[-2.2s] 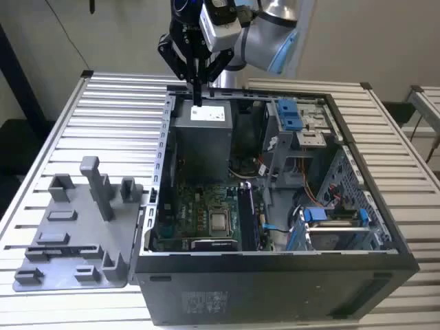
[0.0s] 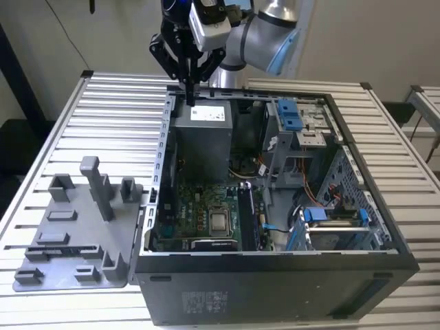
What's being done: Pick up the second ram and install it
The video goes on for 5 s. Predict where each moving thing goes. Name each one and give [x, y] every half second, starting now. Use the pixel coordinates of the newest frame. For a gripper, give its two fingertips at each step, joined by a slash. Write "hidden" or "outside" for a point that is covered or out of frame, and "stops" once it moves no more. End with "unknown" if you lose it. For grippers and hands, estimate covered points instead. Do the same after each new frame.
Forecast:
black two-finger gripper: [188, 105]/[192, 105] [184, 105]/[188, 105] [180, 105]/[184, 105] [175, 105]/[179, 105] [170, 105]/[174, 105] [165, 105]/[169, 105] [160, 105]/[164, 105] [155, 105]/[159, 105] [150, 105]/[154, 105] [144, 105]/[149, 105] [139, 104]/[144, 104]

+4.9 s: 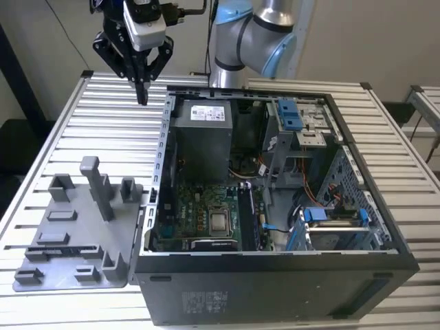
black two-finger gripper: [140, 105]/[145, 105] [134, 104]/[139, 104] [127, 104]/[132, 104] [121, 104]/[126, 104] [114, 104]/[119, 104] [106, 104]/[111, 104] [98, 104]/[103, 104] [90, 104]/[94, 104] [82, 104]/[87, 104] [75, 104]/[79, 104] [68, 104]/[72, 104]

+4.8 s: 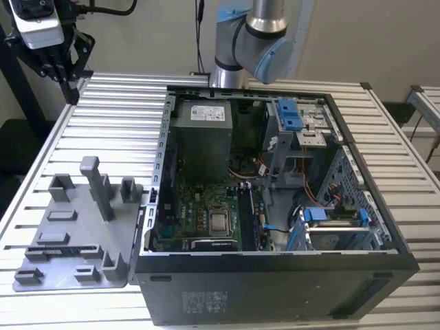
black two-finger gripper: [70, 104]/[74, 104] [64, 104]/[68, 104] [60, 104]/[64, 104] [58, 105]/[62, 105] [57, 105]/[61, 105] [55, 108]/[59, 108] [52, 113]/[56, 113] [46, 123]/[51, 123] [41, 133]/[45, 133] [35, 141]/[40, 141] [30, 152]/[34, 152]

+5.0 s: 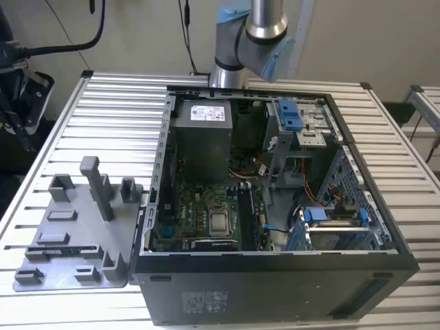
black two-finger gripper: [30, 152]/[34, 152] [24, 163]/[29, 163] [21, 169]/[25, 169] [21, 170]/[25, 170] [20, 171]/[25, 171] stops

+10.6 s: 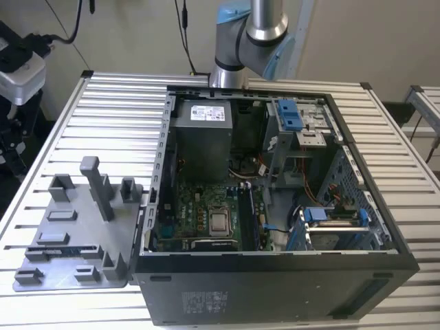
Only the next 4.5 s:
black two-finger gripper: [20, 175]/[24, 173] [20, 175]/[24, 173] [20, 175]/[24, 173] [21, 176]/[24, 173] [21, 176]/[24, 173] [21, 177]/[25, 173] [21, 177]/[25, 173] [21, 177]/[25, 173] [21, 177]/[25, 173] [15, 186]/[30, 167]

